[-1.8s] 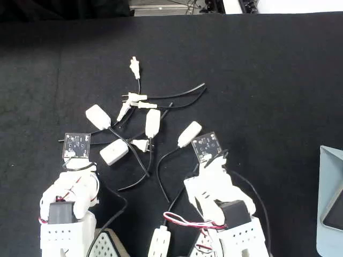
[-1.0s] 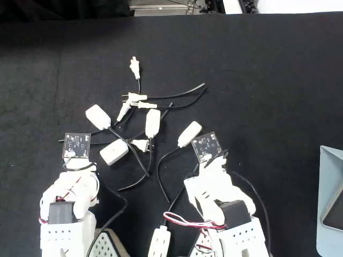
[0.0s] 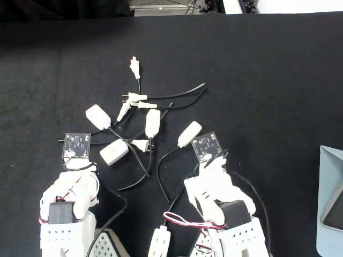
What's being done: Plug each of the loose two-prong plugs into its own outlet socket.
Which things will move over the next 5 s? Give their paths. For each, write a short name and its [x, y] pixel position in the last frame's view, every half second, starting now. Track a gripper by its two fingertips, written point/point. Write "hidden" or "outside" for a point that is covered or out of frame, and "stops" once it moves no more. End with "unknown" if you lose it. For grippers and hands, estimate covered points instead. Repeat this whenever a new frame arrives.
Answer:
white outlet socket with black cord: [114, 152] [114, 152] [114, 152] [114, 152] [114, 152] [114, 152] [113, 152] [121, 150] [137, 152] [141, 162] [141, 162]
white two-prong plug with black cord: [140, 145] [140, 145] [140, 145] [140, 145] [140, 145] [140, 145] hidden hidden hidden [173, 168] [173, 168]
white outlet socket with black cord: [153, 123] [153, 123] [153, 123] [153, 123] hidden hidden hidden hidden hidden hidden [178, 115]
left gripper: [78, 170]/[84, 170] [73, 170]/[78, 170] [67, 171]/[72, 171] [63, 172]/[68, 172] stops
right gripper: [195, 172]/[200, 170] [195, 172]/[200, 170] [196, 160]/[201, 157] [177, 143]/[184, 139] [138, 140]/[151, 131] [136, 147]/[150, 135] [137, 146]/[145, 138] [144, 138]/[150, 133] [163, 121]/[169, 117] [172, 124]/[181, 119] [167, 152]/[178, 143]

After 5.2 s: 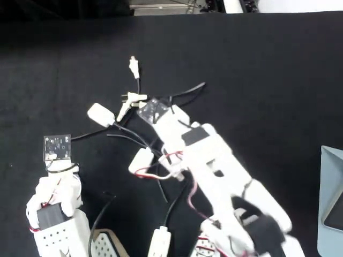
white outlet socket with black cord: [141, 162] [141, 162] [138, 165] [135, 168] [128, 167] stops
white two-prong plug with black cord: [173, 168] hidden hidden hidden [174, 115] [163, 114] [145, 129] [137, 146] [138, 135] [134, 143] [137, 150]
left gripper: [62, 172]/[68, 172] [62, 172]/[68, 172] [61, 171]/[67, 171] [60, 169]/[66, 169] [55, 154]/[60, 153] [74, 131]/[78, 130] [97, 119]/[101, 119] [104, 113]/[108, 113] [101, 124]/[124, 126] [90, 118]/[120, 119] [87, 117]/[117, 117]
right gripper: [165, 163]/[177, 153] [167, 168]/[174, 162] [168, 158]/[175, 152] [169, 148]/[176, 143] [168, 123]/[177, 118] [157, 116]/[165, 111] [137, 131]/[147, 126] [130, 148]/[139, 142] [131, 138]/[140, 132] [128, 147]/[137, 140] [131, 155]/[139, 148]

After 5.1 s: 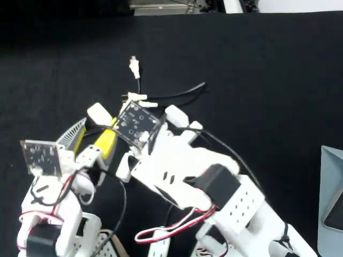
white two-prong plug with black cord: [138, 152] [143, 148] [155, 142] [161, 159] [164, 168] [165, 169] [166, 169] [166, 164] [163, 157] [149, 144] [144, 157]
left gripper: [86, 118]/[116, 117] [89, 128]/[116, 130] [58, 134]/[83, 127] [44, 143]/[65, 132] [39, 148]/[58, 136] [37, 150]/[56, 138] [35, 153]/[53, 140] [35, 153]/[54, 141] [41, 148]/[60, 137] [71, 127]/[93, 122] [98, 121]/[121, 120]
right gripper: [132, 156]/[140, 149] [137, 151]/[145, 145] [149, 145]/[158, 139] [155, 160]/[163, 154] [158, 168]/[166, 163] [160, 169]/[168, 164] [161, 171]/[169, 165] [161, 165]/[169, 160] [158, 158]/[166, 152] [145, 149]/[153, 142] [140, 161]/[147, 155]

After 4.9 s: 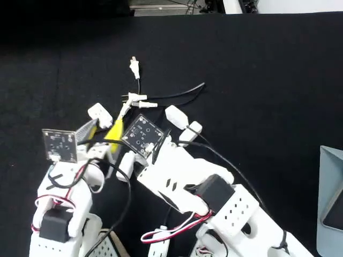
white two-prong plug with black cord: [141, 159] [156, 148] [168, 140] [164, 142] [145, 148] [126, 154] [111, 159] [108, 157] [106, 155] [104, 155] [107, 159]
left gripper: [98, 118]/[121, 117] [97, 131]/[124, 132] [97, 144]/[126, 149] [95, 160]/[120, 166] [76, 159]/[99, 158] [56, 158]/[78, 151] [41, 157]/[61, 146] stops
right gripper: [137, 163]/[144, 157] [151, 152]/[159, 146] [162, 143]/[171, 137] [159, 145]/[168, 139] [141, 152]/[149, 145] [123, 158]/[130, 151] [108, 163]/[115, 156] [105, 161]/[112, 154] [103, 160]/[110, 153] [100, 160]/[108, 152] [104, 163]/[111, 156]

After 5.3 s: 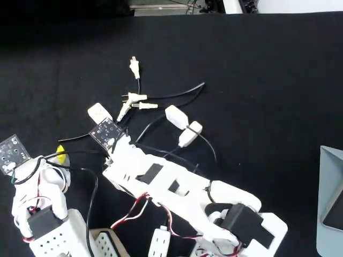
white outlet socket with black cord: hidden hidden hidden [137, 88] hidden hidden hidden [204, 58] stops
white two-prong plug with black cord: [109, 162] [120, 137] [130, 113] [146, 92] [172, 77] [197, 62] hidden [193, 47] stops
white outlet socket with black cord: [177, 117] [177, 117] [177, 117] [177, 117] [177, 117] [177, 117] [177, 117] [177, 117] [177, 117] [173, 122] [164, 135]
white outlet socket with black cord: [100, 116] [102, 112] [104, 108] stops
right gripper: [106, 165]/[113, 158] [115, 140]/[123, 134] [125, 114]/[134, 109] [141, 93]/[150, 89] [167, 78]/[176, 75] [193, 64]/[202, 61] [200, 62]/[215, 60] [192, 83]/[207, 80] [174, 113]/[188, 106] [169, 126]/[180, 117] [159, 137]/[170, 129]

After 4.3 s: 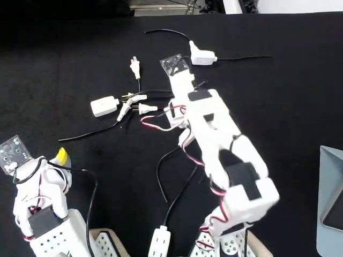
white outlet socket with black cord: [177, 117] [168, 130] [159, 143] [150, 154] [145, 161] [139, 167] [133, 170] [129, 168] [133, 158] [118, 132] [124, 135]
right gripper: [173, 121]/[184, 112] [163, 133]/[174, 125] [153, 144]/[163, 137] [148, 145]/[161, 137] [140, 153]/[155, 145] [131, 165]/[145, 157] [125, 170]/[139, 162] [122, 168]/[133, 161] [126, 157]/[138, 151] [121, 134]/[132, 133] [128, 126]/[140, 126]

